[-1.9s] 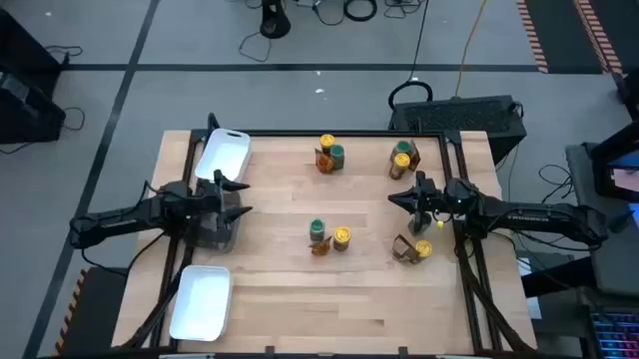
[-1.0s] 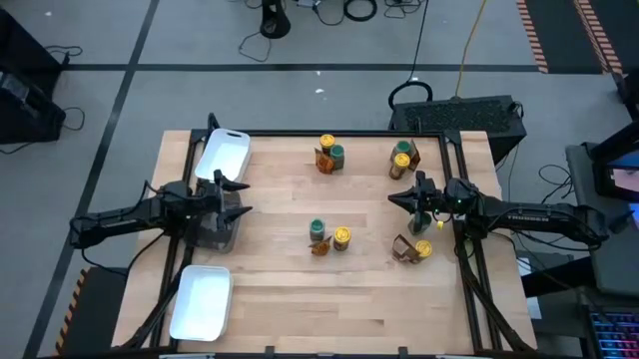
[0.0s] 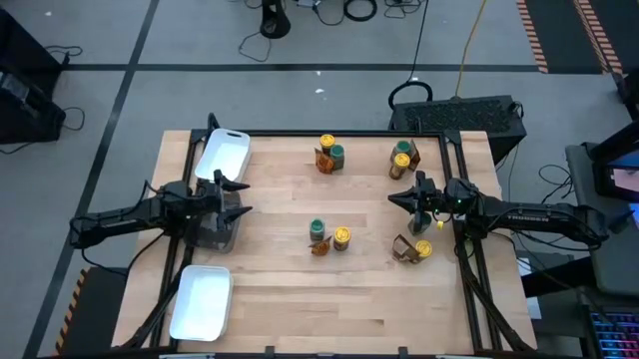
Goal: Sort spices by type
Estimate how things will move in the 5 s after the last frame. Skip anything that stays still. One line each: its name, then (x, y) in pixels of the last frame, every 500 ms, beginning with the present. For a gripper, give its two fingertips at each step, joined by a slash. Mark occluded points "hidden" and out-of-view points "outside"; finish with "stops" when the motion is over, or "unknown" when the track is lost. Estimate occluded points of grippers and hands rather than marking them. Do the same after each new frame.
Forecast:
robot's left gripper: (250, 188)/(252, 209) (250, 188)/(252, 209) (249, 185)/(249, 204) (246, 181)/(244, 199) (251, 174)/(252, 196) (275, 179)/(275, 203) (272, 165)/(277, 188) (266, 184)/(268, 207) (267, 195)/(269, 221) (237, 175)/(245, 198) (232, 173)/(243, 193)
robot's right gripper: (388, 198)/(388, 198) (388, 198)/(388, 198) (388, 195)/(388, 195) (388, 181)/(388, 181) (378, 190)/(378, 189) (391, 213)/(391, 204) (404, 202)/(403, 189) (381, 211)/(380, 191) (365, 235)/(361, 214) (346, 232)/(338, 210) (342, 231)/(334, 209)

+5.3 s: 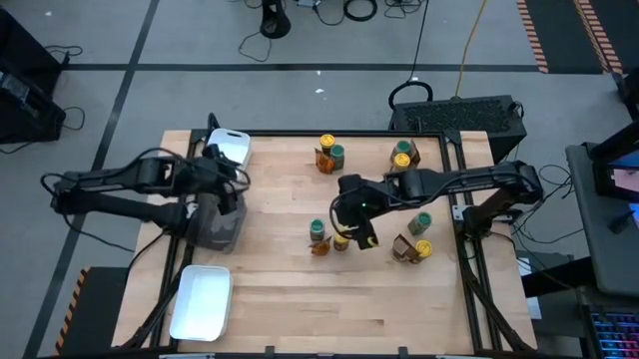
yellow-capped brown spice jar: (341, 238) (341, 238) (341, 238) (341, 238) (341, 238) (325, 219) (297, 187) (270, 156) (244, 145) (239, 141) (260, 150)
robot's left gripper: (241, 164)/(249, 186) (241, 170)/(245, 192) (247, 175)/(251, 197) (247, 175)/(251, 198) (247, 176)/(251, 198) (247, 176)/(251, 198) (243, 171)/(248, 192) (236, 164)/(244, 184) (234, 162)/(241, 183) (229, 158)/(238, 180) (234, 156)/(243, 178)
robot's right gripper: (340, 232)/(334, 210) (338, 238)/(332, 217) (341, 245)/(336, 226) (343, 246)/(337, 226) (342, 246)/(337, 229) (348, 236)/(344, 223) (323, 194)/(320, 179) (272, 157)/(271, 142) (239, 145)/(242, 133) (241, 148)/(244, 136) (268, 151)/(268, 138)

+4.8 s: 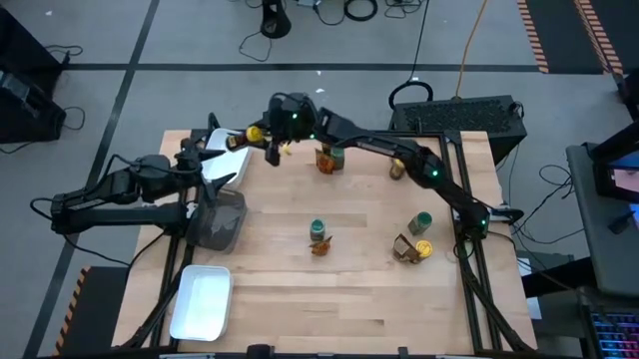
yellow-capped brown spice jar: (245, 139) (283, 168) (282, 192) (278, 205) (277, 203) (277, 204) (276, 199) (272, 175) (260, 170) (247, 172) (244, 170)
robot's left gripper: (228, 151)/(238, 173) (248, 169)/(253, 192) (272, 186)/(270, 209) (283, 197)/(278, 219) (287, 200)/(280, 222) (286, 203)/(282, 218) (286, 194)/(282, 210) (277, 168)/(278, 184) (273, 162)/(274, 178) (252, 166)/(253, 183) (245, 163)/(246, 180)
robot's right gripper: (249, 141)/(252, 128) (286, 172)/(284, 158) (289, 207)/(282, 193) (285, 207)/(277, 193) (283, 206)/(275, 192) (283, 207)/(275, 192) (286, 202)/(276, 178) (299, 187)/(292, 164) (303, 164)/(299, 142) (297, 181)/(292, 162) (280, 188)/(274, 167)

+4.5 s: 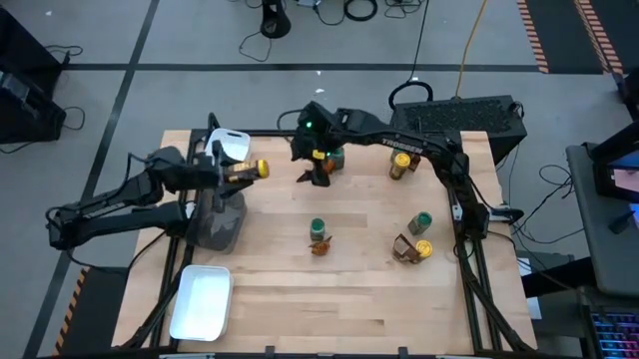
yellow-capped brown spice jar: (247, 172) (244, 170) (241, 168) (239, 167) (239, 169) (236, 161) (234, 151) (227, 143) (219, 136) (223, 140) (229, 143)
robot's left gripper: (252, 166)/(253, 183) (245, 163)/(246, 180) (245, 161)/(247, 177) (246, 161)/(247, 178) (248, 164)/(249, 180) (255, 166)/(257, 182) (251, 155)/(255, 169) (223, 126)/(237, 133) (219, 130)/(233, 133) (222, 137)/(236, 139) (227, 140)/(240, 142)
robot's right gripper: (297, 181)/(292, 162) (280, 188)/(274, 167) (269, 175)/(268, 170) (261, 168)/(261, 168) (256, 165)/(256, 165) (253, 162)/(253, 162) (266, 151)/(266, 151) (289, 169)/(289, 169) (317, 174)/(317, 174) (329, 184)/(329, 184) (329, 184)/(329, 184)

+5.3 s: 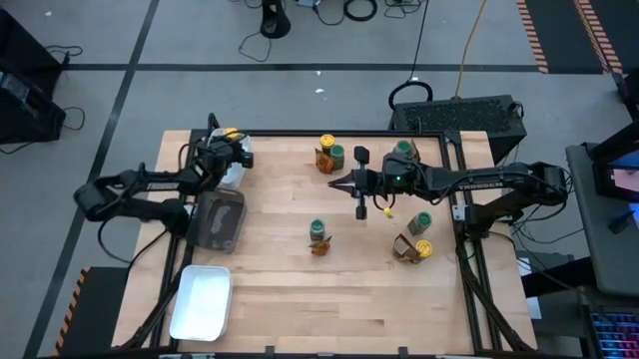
robot's left gripper: (229, 141)/(242, 143) (229, 140)/(242, 143) (231, 141)/(245, 144) (233, 141)/(249, 146) (229, 135)/(244, 140) (246, 139)/(256, 149) (268, 161)/(271, 179) (273, 168)/(276, 187) stops
robot's right gripper: (329, 184)/(329, 184) (329, 184)/(329, 184) (329, 184)/(329, 184) (329, 184)/(329, 184) (329, 184)/(329, 184) (344, 159)/(344, 159) (381, 146)/(386, 140) (390, 157)/(407, 147) (391, 162)/(408, 153) (392, 167)/(409, 159) (393, 166)/(406, 160)

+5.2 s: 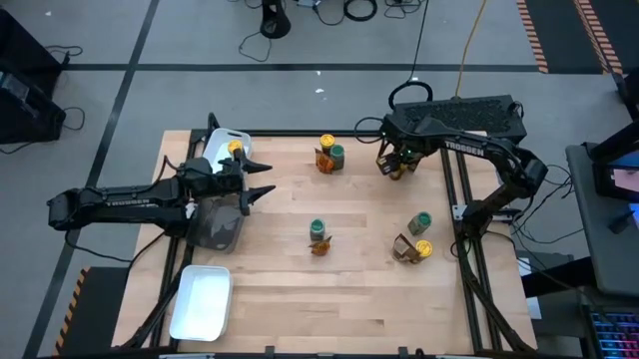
yellow-capped tan spice jar: (398, 167) (373, 174) (330, 192) (324, 205) (320, 212) (315, 210) (315, 208) (316, 206) (310, 187) (261, 148) (224, 134)
robot's left gripper: (273, 168)/(276, 187) (273, 170)/(276, 188) (289, 178)/(288, 195) (313, 192)/(308, 209) (324, 205)/(318, 222) (324, 205)/(318, 221) (324, 203)/(319, 219) (324, 205)/(320, 216) (318, 184)/(315, 196) (267, 140)/(273, 150) (217, 126)/(228, 129)
robot's right gripper: (395, 166)/(405, 161) (369, 172)/(378, 165) (336, 193)/(338, 180) (331, 210)/(330, 196) (326, 213)/(325, 200) (320, 211)/(319, 197) (320, 211)/(319, 197) (319, 213)/(317, 193) (328, 199)/(328, 174) (344, 196)/(346, 173) (354, 194)/(357, 171)

